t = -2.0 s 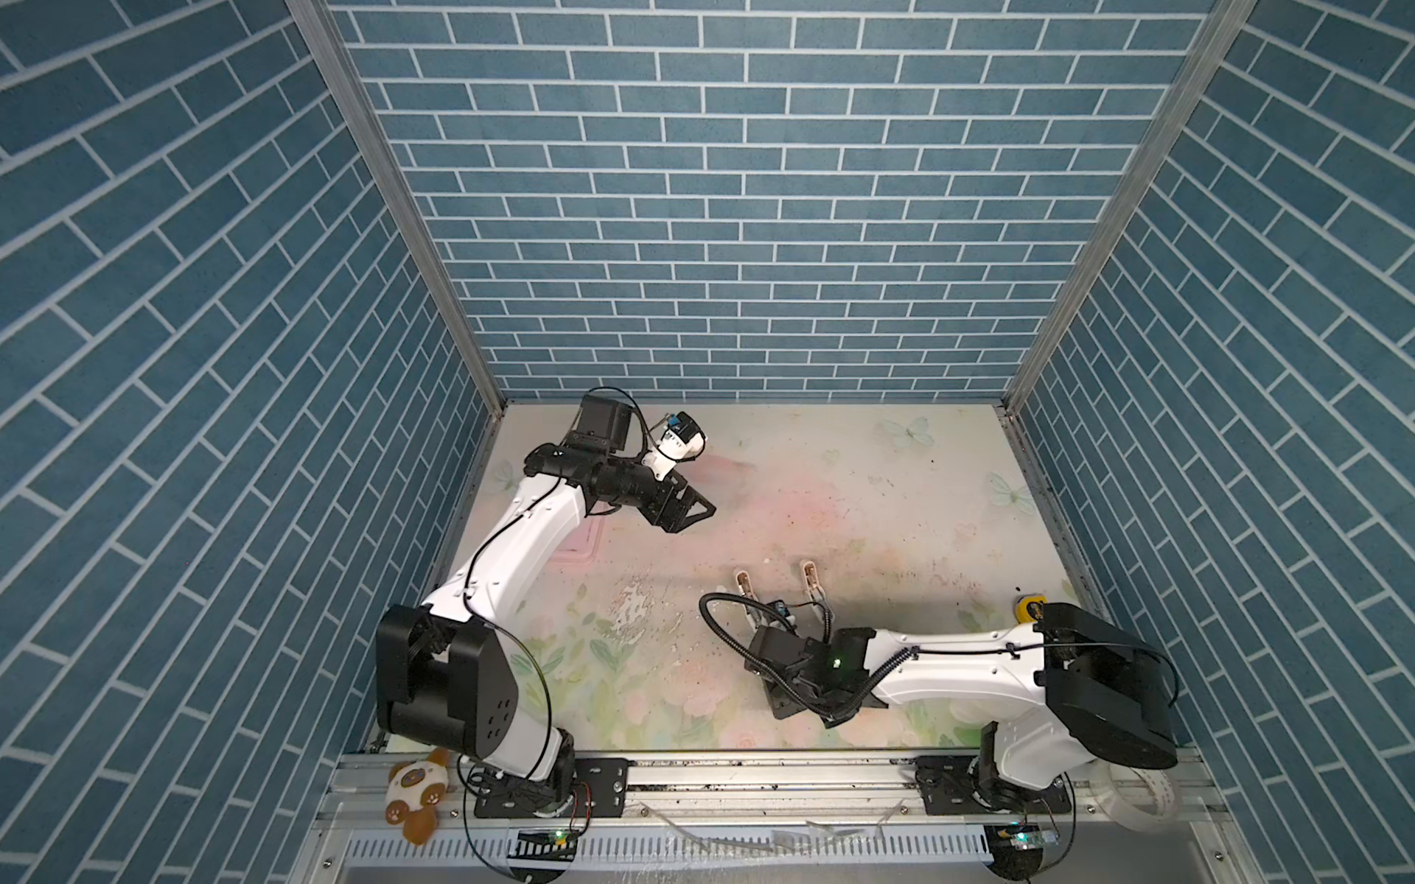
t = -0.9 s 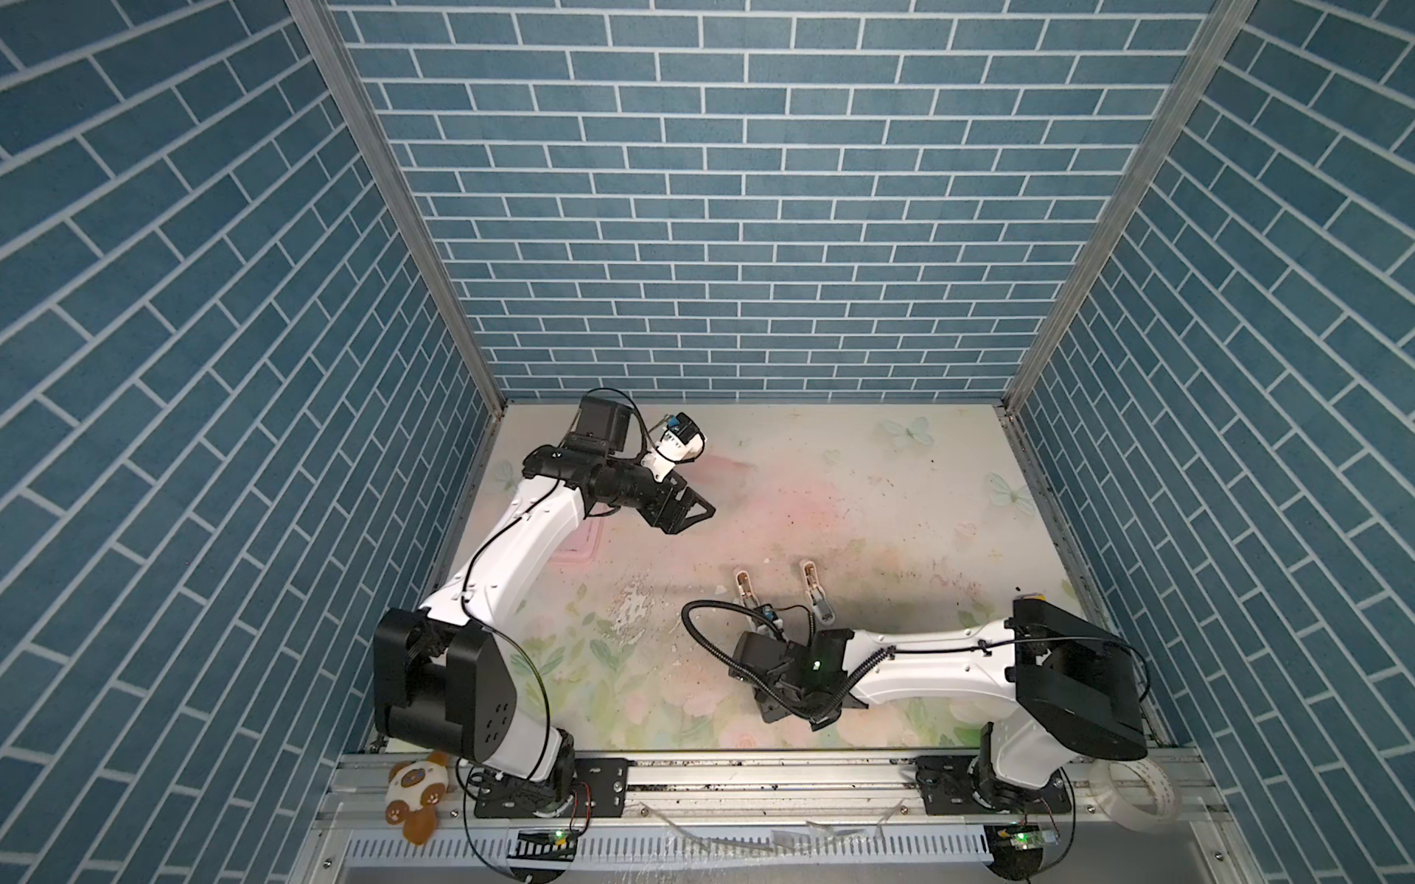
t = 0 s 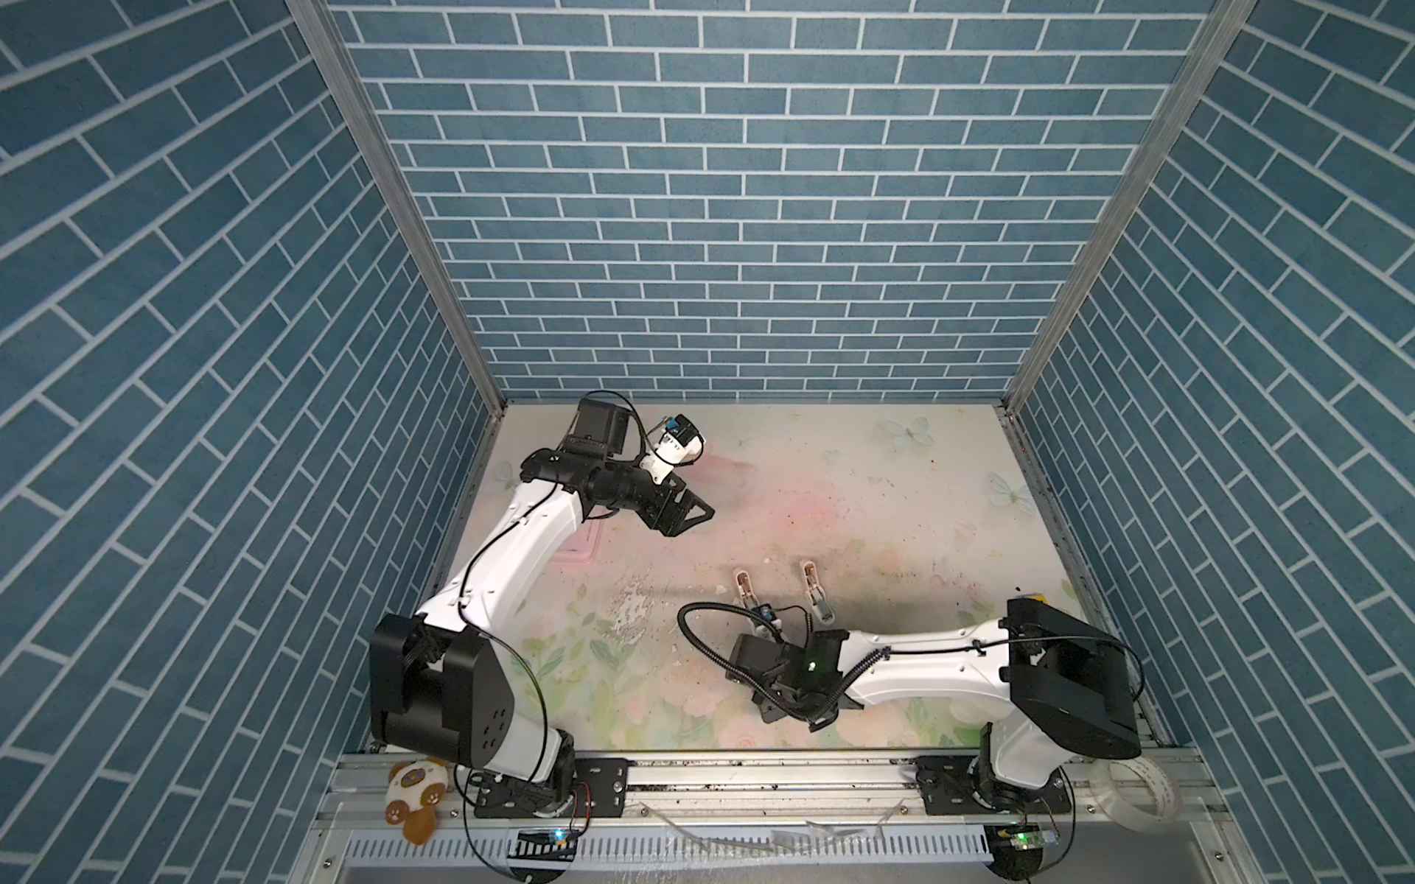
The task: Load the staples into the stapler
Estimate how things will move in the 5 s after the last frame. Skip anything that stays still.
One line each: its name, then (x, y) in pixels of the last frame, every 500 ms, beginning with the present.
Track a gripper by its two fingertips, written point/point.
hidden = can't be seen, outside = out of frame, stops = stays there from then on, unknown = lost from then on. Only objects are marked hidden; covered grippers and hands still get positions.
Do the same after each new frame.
robot's right gripper: (769, 690)/(780, 685) (771, 688)/(777, 685) (772, 687)/(777, 685) (775, 680)/(781, 678) (778, 674)/(784, 671) (769, 636)/(775, 634) (759, 598)/(764, 595) (749, 596)/(753, 594) stops

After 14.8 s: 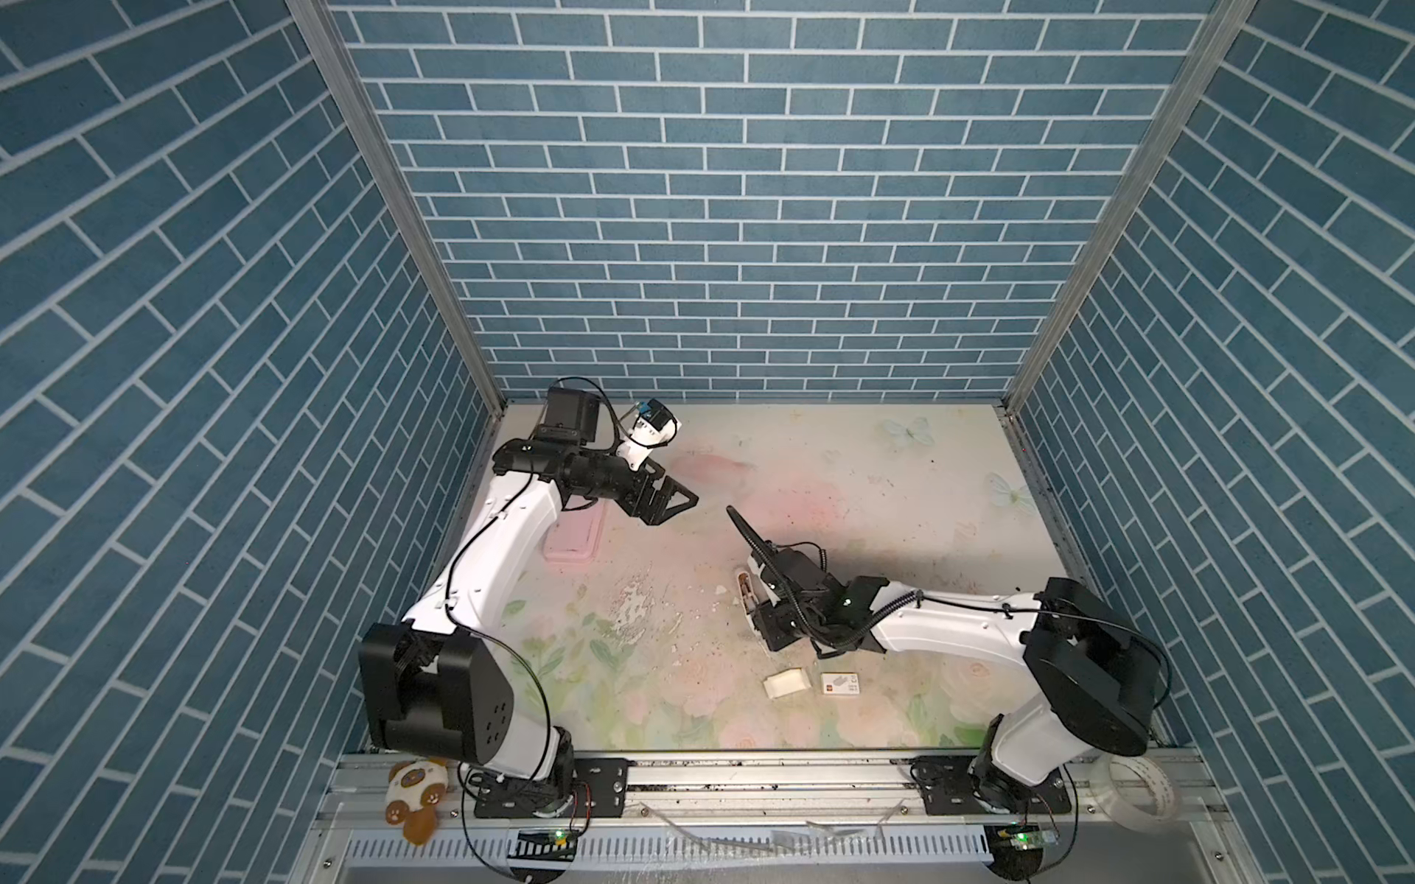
small pink stapler: (750, 597) (750, 597) (750, 597) (741, 601) (723, 610) stops
robot's left gripper: (663, 472)/(694, 500) (660, 474)/(691, 501) (658, 476)/(690, 503) (638, 474)/(672, 501) (613, 473)/(650, 499) (622, 494)/(651, 529) (649, 504)/(667, 545) (658, 508)/(674, 546) (658, 507)/(674, 546) (658, 509)/(674, 548) (658, 519)/(674, 557)
robot's right gripper: (755, 621)/(768, 614) (754, 621)/(767, 614) (747, 619)/(759, 611) (741, 619)/(751, 611) (725, 631)/(734, 620) (726, 621)/(736, 611) (756, 640)/(764, 639) (737, 639)/(744, 640) (733, 648)/(738, 648) (739, 640)/(744, 640) (743, 632)/(749, 632)

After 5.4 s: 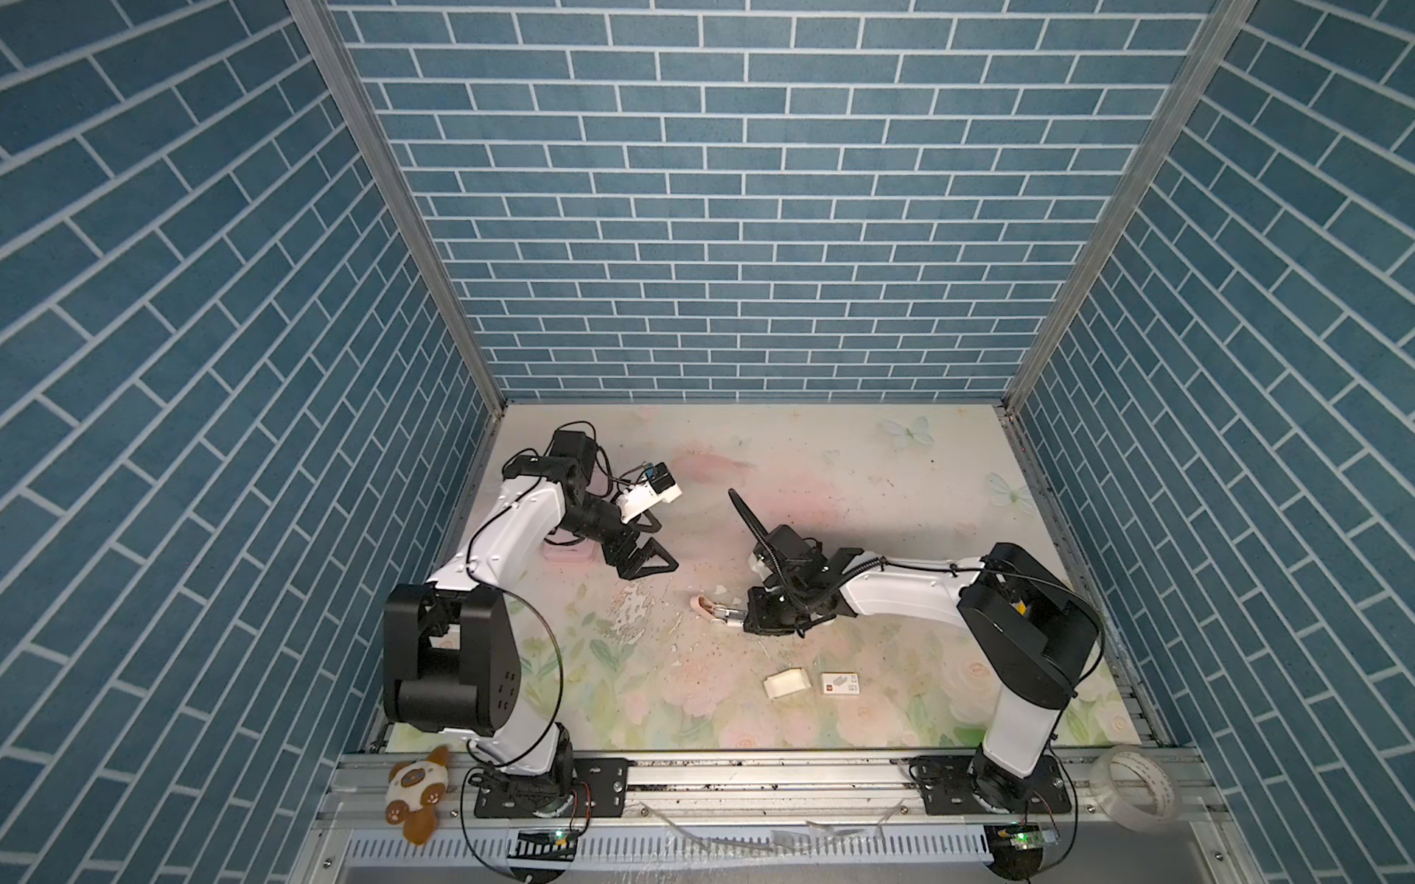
robot's left gripper: (660, 529)/(675, 567) (661, 544)/(672, 584) (670, 561)/(676, 596) (675, 573)/(679, 604) (680, 574)/(682, 603) (687, 588)/(688, 614) (692, 589)/(692, 611) (698, 599)/(698, 617) (702, 598)/(701, 621) (696, 611)/(695, 630) (697, 611)/(696, 625)

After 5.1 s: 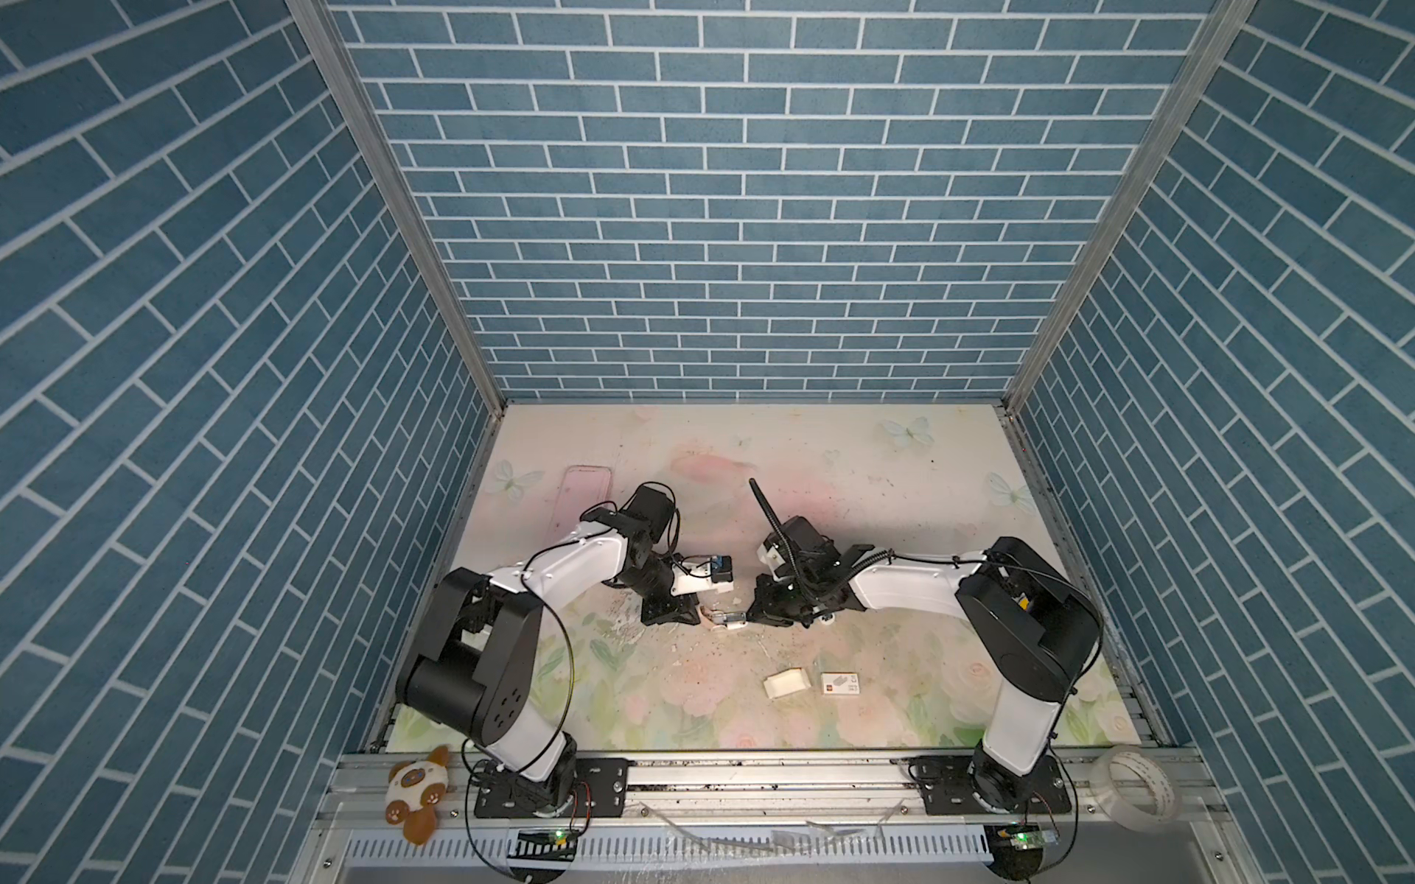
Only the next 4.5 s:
robot's left gripper: (697, 610)/(697, 623) (699, 607)/(699, 620) (706, 606)/(706, 619) (715, 605)/(715, 619) (721, 606)/(720, 620) (723, 610)/(723, 624) (722, 608)/(722, 625) (722, 601)/(722, 625) (727, 594)/(728, 619) (732, 587)/(737, 613)
robot's right gripper: (747, 618)/(748, 619) (747, 618)/(748, 618) (747, 618)/(747, 618) (747, 617)/(747, 618) (746, 614)/(746, 614) (744, 612)/(745, 612) (744, 611)/(744, 611) (748, 614)/(749, 614) (761, 595)/(762, 595) (803, 574)/(804, 574)

